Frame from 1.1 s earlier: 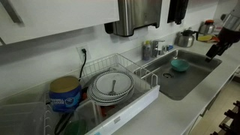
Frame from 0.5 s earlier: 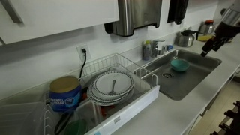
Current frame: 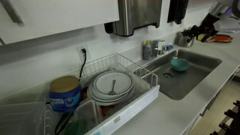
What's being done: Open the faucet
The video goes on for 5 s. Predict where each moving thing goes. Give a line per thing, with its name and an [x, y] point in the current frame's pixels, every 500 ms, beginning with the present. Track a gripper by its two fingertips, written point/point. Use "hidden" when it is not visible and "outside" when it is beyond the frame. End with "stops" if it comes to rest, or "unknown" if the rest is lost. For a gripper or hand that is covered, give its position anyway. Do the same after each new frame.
gripper: [201, 41]/[188, 42] [196, 45]/[183, 42] [193, 44]/[181, 39] [188, 47]/[179, 40] [180, 51]/[174, 43] [173, 52]/[170, 43] [171, 51]/[169, 42] [171, 50]/[169, 41] [169, 48]/[168, 38] [167, 46]/[166, 37] [163, 48]/[162, 39]

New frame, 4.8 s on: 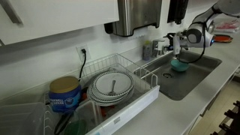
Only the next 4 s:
gripper: [165, 47]/[164, 38] [163, 48]/[162, 39] [162, 46]/[161, 37] [163, 45]/[163, 36] [164, 43]/[164, 33] [162, 44]/[162, 35] [161, 42]/[161, 37] stops

